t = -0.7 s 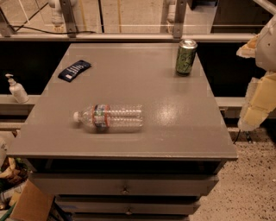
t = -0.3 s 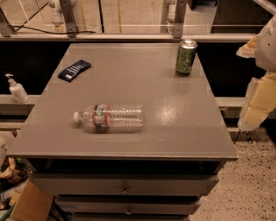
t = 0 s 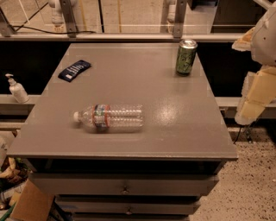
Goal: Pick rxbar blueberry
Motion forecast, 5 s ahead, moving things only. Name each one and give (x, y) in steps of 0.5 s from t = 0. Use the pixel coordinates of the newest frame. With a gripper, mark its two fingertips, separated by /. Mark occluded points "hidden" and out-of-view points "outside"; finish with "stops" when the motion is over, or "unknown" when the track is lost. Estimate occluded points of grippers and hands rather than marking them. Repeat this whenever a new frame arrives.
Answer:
robot gripper: (240, 123)/(233, 47) (217, 98)/(203, 23) (198, 89)/(180, 16) (183, 89)/(161, 18) (158, 92)/(135, 31) (131, 93)/(109, 43) (104, 87)/(88, 44) (99, 87)/(84, 45) (94, 87)/(81, 45) (89, 83)/(82, 45) (83, 80)/(83, 45)

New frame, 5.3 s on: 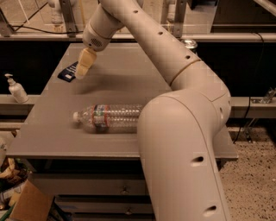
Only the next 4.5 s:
dark blue rxbar snack bar: (75, 71) (75, 71) (75, 71) (74, 71) (72, 71) (71, 70) (70, 69) (80, 65) (84, 61) (82, 59)
robot gripper: (79, 78)/(84, 45) (75, 79)/(82, 48) (71, 81)/(81, 51) (69, 81)/(78, 55) (70, 80)/(76, 61) (71, 78)/(73, 67) (72, 76)/(72, 68) (82, 71)/(82, 64) (86, 67)/(87, 61) (84, 66)/(85, 60)

